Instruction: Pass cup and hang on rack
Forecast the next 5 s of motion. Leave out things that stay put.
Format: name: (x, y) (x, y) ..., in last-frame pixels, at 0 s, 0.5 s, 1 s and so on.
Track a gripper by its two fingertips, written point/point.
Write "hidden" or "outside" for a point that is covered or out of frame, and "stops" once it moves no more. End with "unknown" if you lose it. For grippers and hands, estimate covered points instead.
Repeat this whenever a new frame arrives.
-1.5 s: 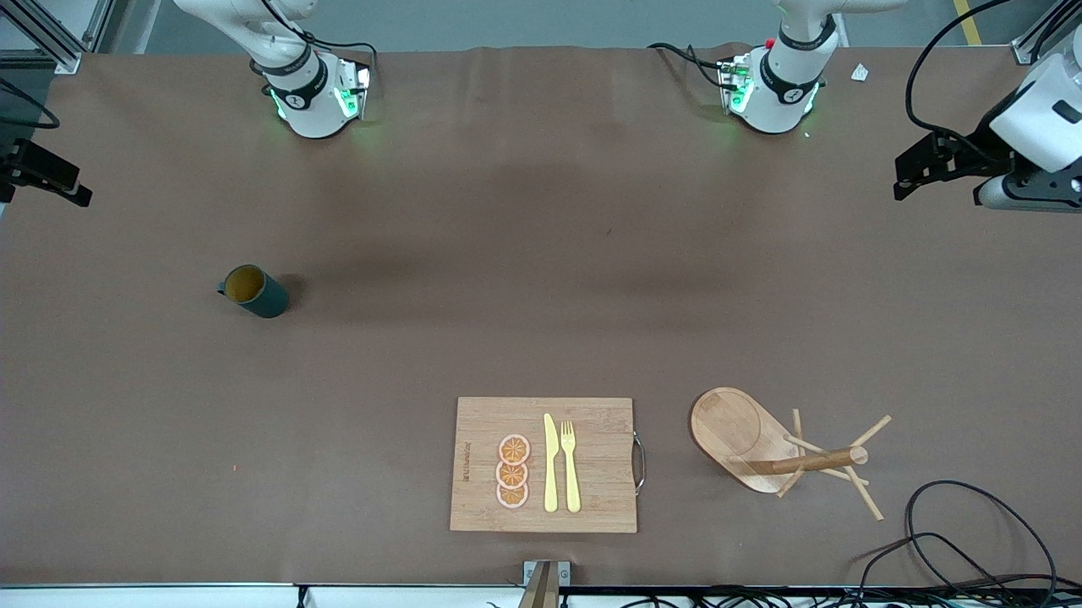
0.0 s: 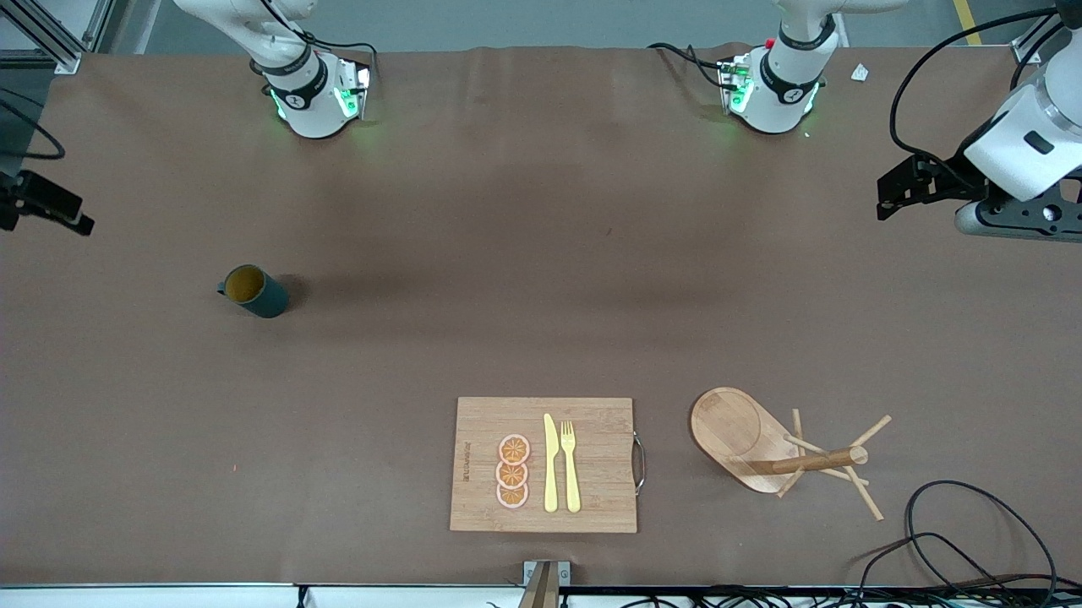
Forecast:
dark teal cup: (255, 291) (255, 291) (255, 291) (255, 291) (255, 291) (255, 291) (255, 291) (258, 295) (273, 293) (359, 288) (469, 278)
robot's left gripper: (882, 215)/(953, 221) (872, 213)/(945, 221) (861, 230)/(932, 238) (848, 233)/(918, 243) (851, 233)/(922, 243) (856, 236)/(927, 245) (857, 238)/(928, 247) (857, 240)/(928, 246) (861, 244)/(931, 246) (862, 245)/(932, 247) (869, 248)/(940, 249)
robot's right gripper: (18, 224)/(88, 228) (27, 279)/(95, 284) (96, 331)/(155, 324) (158, 340)/(204, 322) (183, 330)/(223, 304) (193, 312)/(232, 286) (206, 314)/(239, 291) (228, 306)/(233, 302) (238, 303)/(240, 302) (334, 290)/(335, 290) (453, 273)/(455, 273)

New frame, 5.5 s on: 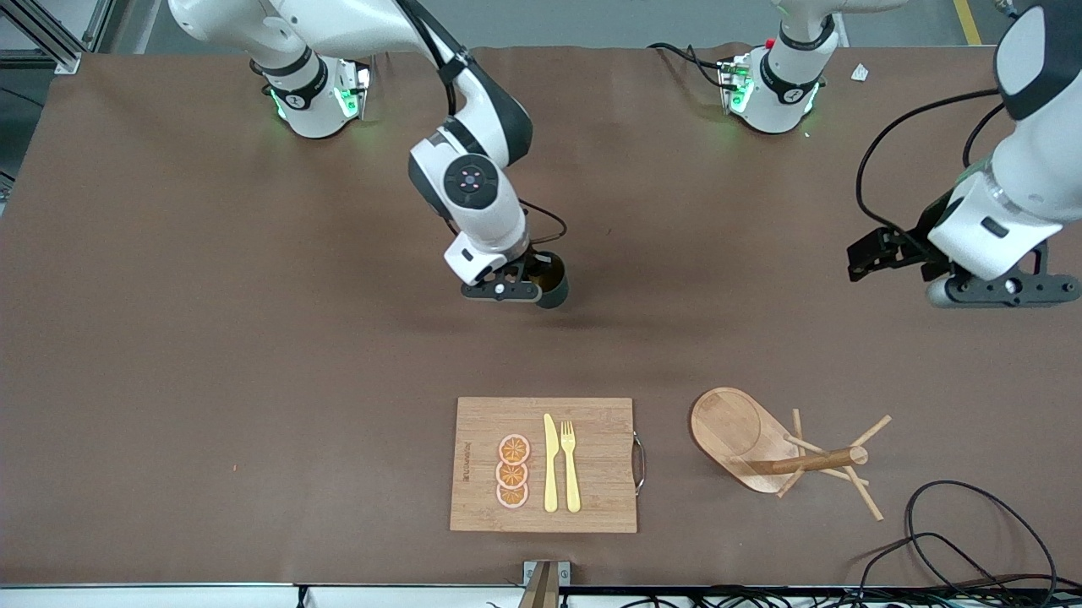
robot's left gripper: (854, 276)/(921, 275) (834, 289)/(898, 288) (779, 300)/(840, 294) (733, 306)/(793, 293) (727, 307)/(784, 289) (705, 297)/(763, 281) (647, 279)/(704, 261) (574, 266)/(623, 243) (524, 259)/(565, 232) (508, 271)/(546, 249) (512, 279)/(545, 261)
robot's right gripper: (522, 277)/(524, 277) (529, 277)/(531, 277) (532, 277)/(533, 277) (532, 280)/(534, 280) (525, 284)/(533, 284) (495, 291)/(536, 296) (379, 310)/(432, 312) (205, 329)/(262, 324) (112, 301)/(176, 301) (93, 288)/(157, 291) (96, 286)/(160, 290)

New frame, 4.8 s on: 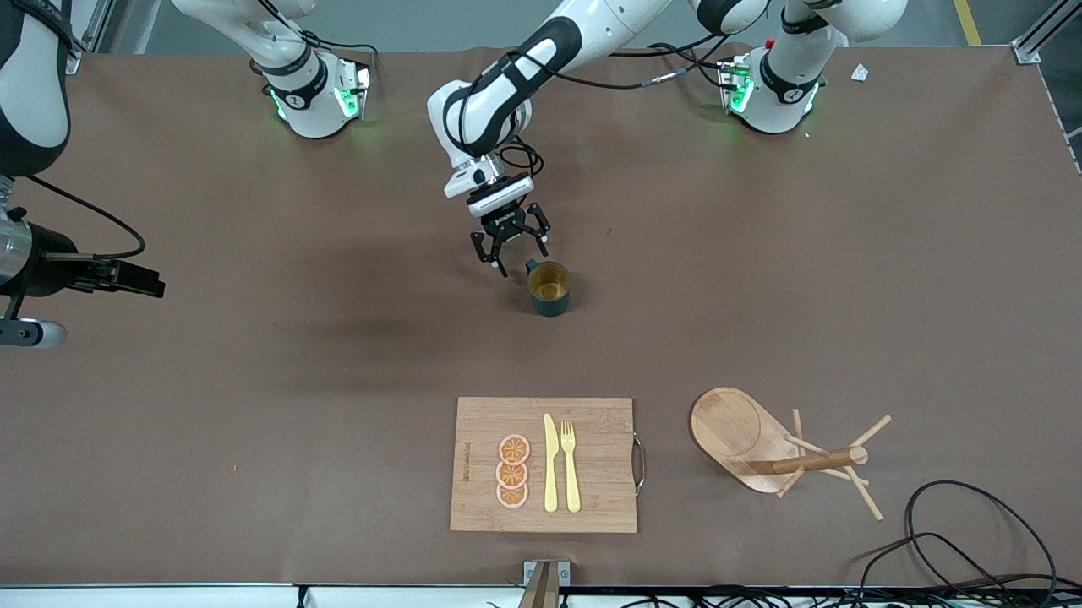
dark teal cup: (548, 289) (548, 289) (551, 299) (546, 308) (545, 318) (617, 351) (673, 385) (729, 419) (757, 436) (764, 440) (775, 444)
robot's left gripper: (507, 275)/(544, 256) (522, 287)/(552, 270) (536, 287)/(546, 282) (522, 288)/(531, 283) (522, 301)/(531, 294) (598, 328)/(605, 319) (693, 379)/(698, 368) (746, 412)/(744, 398) (768, 427)/(765, 413) (783, 436)/(780, 422) (789, 440)/(785, 426)
robot's right gripper: (95, 285)/(159, 290) (96, 285)/(160, 290) (102, 282)/(166, 287) (90, 268)/(155, 273) (76, 247)/(143, 252) (58, 235)/(125, 242) (46, 220)/(114, 227) (43, 207)/(112, 214) (52, 205)/(119, 211) (48, 194)/(117, 200) (52, 195)/(120, 202)

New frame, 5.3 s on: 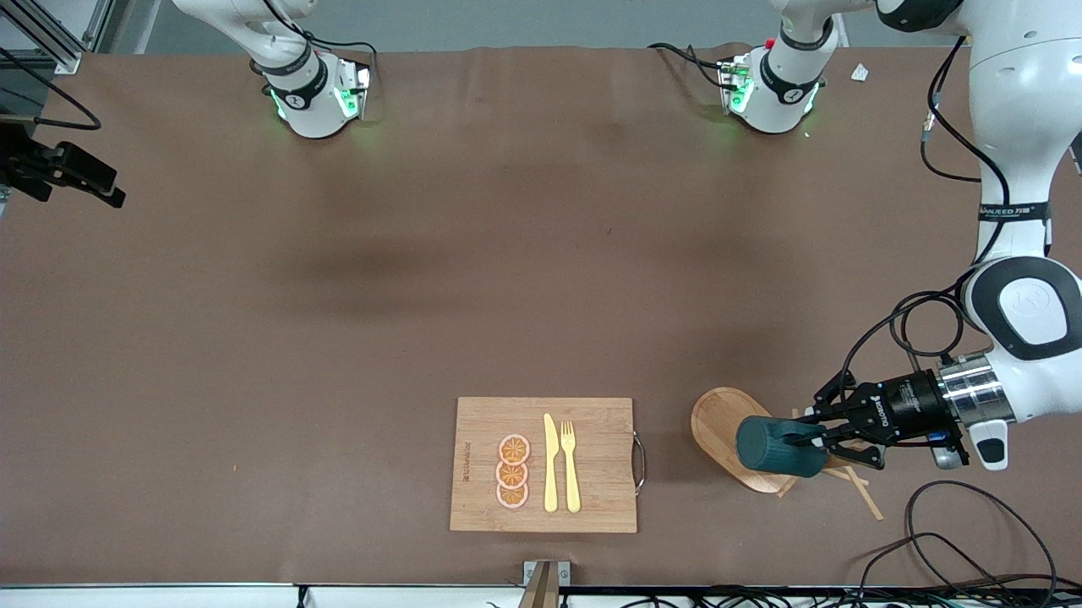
robot's left gripper: (795, 442)/(791, 428) (806, 445)/(801, 431) (801, 447)/(796, 427) (804, 458)/(792, 399) (753, 413)/(765, 362) (787, 379)/(822, 339) (872, 313)/(938, 296) (956, 235)/(1035, 227) (949, 198)/(1025, 193) (919, 185)/(992, 184) (903, 189)/(976, 189)
robot's right gripper: (51, 195)/(120, 201) (43, 185)/(113, 189) (34, 184)/(105, 187) (31, 181)/(102, 184) (22, 173)/(95, 177) stops

